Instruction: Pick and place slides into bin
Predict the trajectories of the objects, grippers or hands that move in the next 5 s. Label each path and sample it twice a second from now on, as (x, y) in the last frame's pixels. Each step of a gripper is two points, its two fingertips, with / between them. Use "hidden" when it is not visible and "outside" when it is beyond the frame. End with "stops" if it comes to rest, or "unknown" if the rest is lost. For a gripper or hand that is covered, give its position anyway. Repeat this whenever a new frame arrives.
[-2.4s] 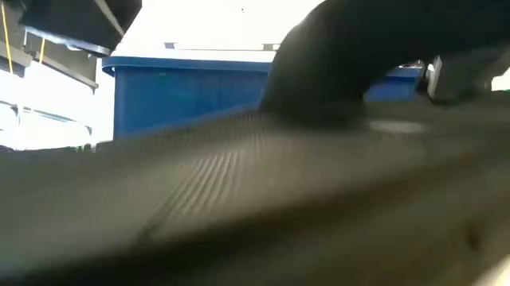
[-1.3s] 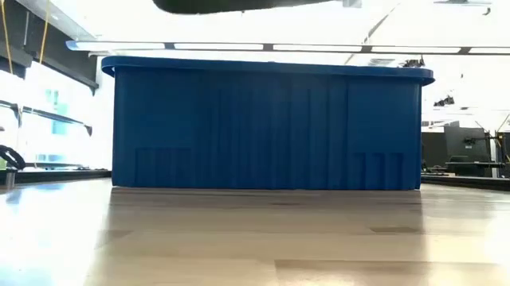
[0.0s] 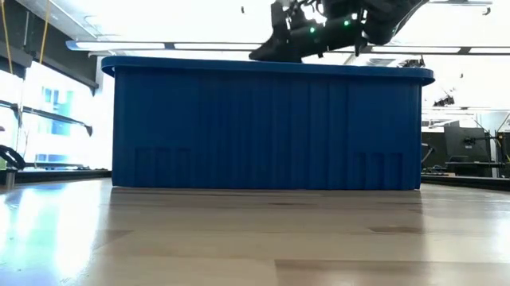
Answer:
robot's left gripper: outside outside outside outside outside outside outside outside outside (113, 20)/(89, 9) (110, 25)/(86, 13)
robot's right gripper: (249, 54)/(249, 54) outside outside outside outside outside outside (390, 25)/(386, 30) (393, 26)/(388, 32) (390, 32)/(386, 37) (393, 34)/(388, 39)

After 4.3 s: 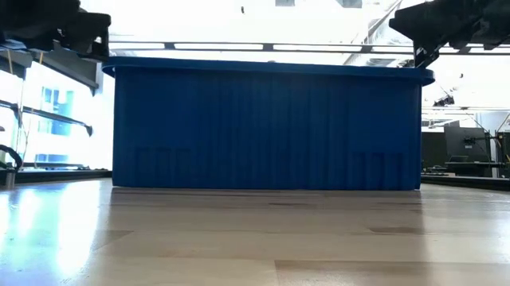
robot's left gripper: (113, 13)/(88, 1) (114, 24)/(91, 12) (108, 26)/(87, 15) (110, 33)/(91, 23) (108, 23)/(87, 12) (108, 23)/(87, 12) (108, 23)/(87, 12) (108, 26)/(87, 15) stops
robot's right gripper: (394, 26)/(390, 31) (391, 33)/(387, 38) (404, 30)/(399, 36) (411, 28)/(406, 34) (410, 31)/(405, 36) (414, 31)/(409, 35) (416, 27)/(410, 32) (432, 5)/(423, 11) (430, 24)/(422, 30) (431, 44)/(422, 50) (431, 45)/(422, 51)

